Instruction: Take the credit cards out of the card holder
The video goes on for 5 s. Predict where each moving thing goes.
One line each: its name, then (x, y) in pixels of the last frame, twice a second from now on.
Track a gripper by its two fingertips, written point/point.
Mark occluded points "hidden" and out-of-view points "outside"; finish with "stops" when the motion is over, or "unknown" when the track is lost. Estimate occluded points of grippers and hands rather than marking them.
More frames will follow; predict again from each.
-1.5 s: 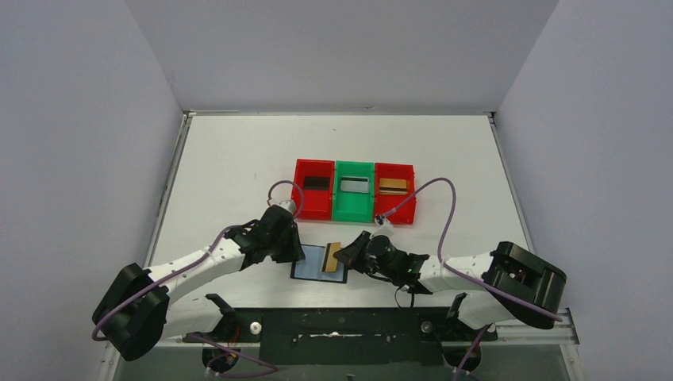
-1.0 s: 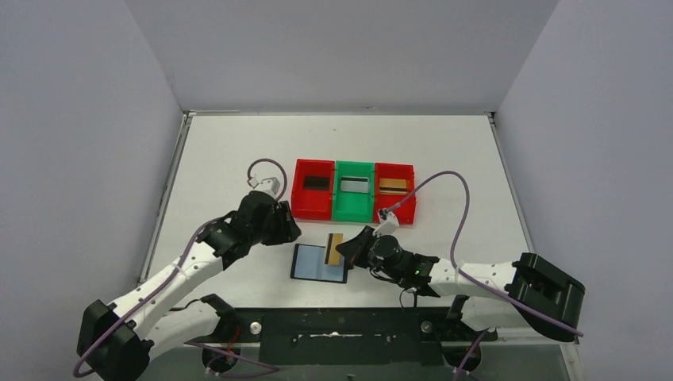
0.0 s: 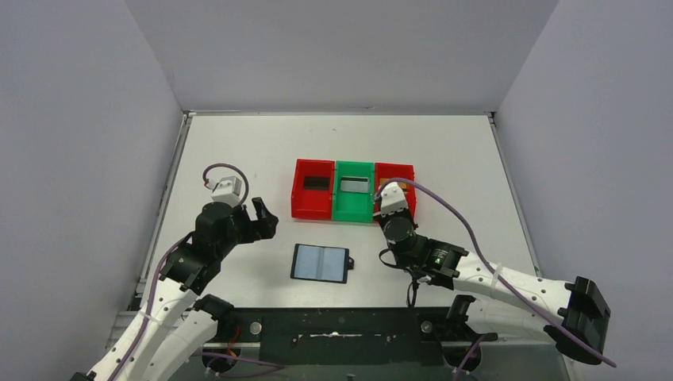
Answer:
right gripper: (391, 204)/(387, 204) (391, 200)/(388, 198) (390, 195)/(389, 192) (389, 192)/(389, 188) (386, 191)/(386, 187) (385, 190)/(385, 186) (386, 189)/(386, 185) (386, 190)/(386, 184) (387, 189)/(387, 180) (403, 181)/(392, 182) (357, 205)/(347, 236)

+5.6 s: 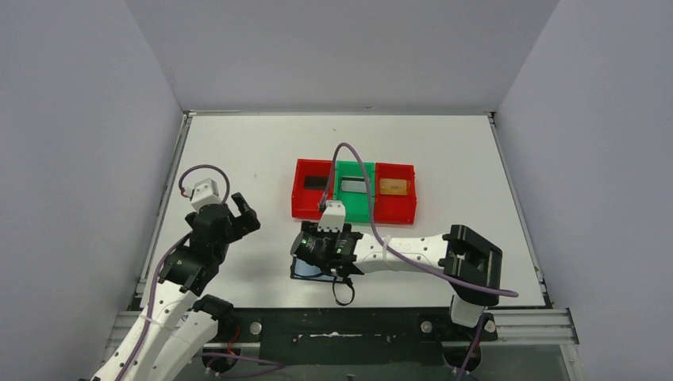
right gripper: (305, 234)/(296, 259) (300, 241)/(293, 263) (294, 248)/(290, 266) (293, 250)/(290, 267) (297, 251)/(295, 268) (298, 253)/(297, 269) (293, 257)/(292, 272) (291, 259)/(290, 274) (298, 260)/(296, 275) (301, 259)/(299, 274) (304, 259)/(302, 274)

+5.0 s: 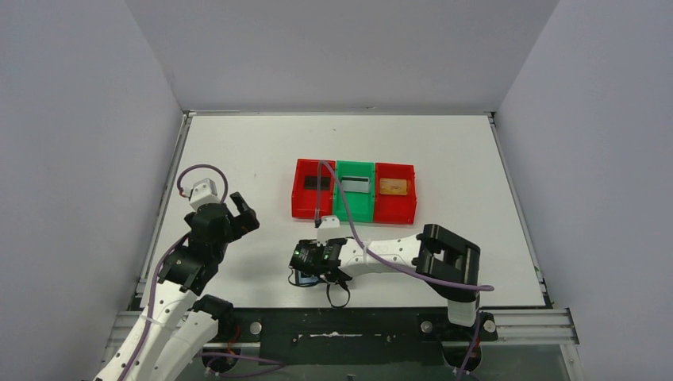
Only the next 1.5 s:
right gripper: (304, 259)/(302, 274) (303, 250)/(300, 267) (322, 229)/(316, 252) (350, 214)/(341, 242)

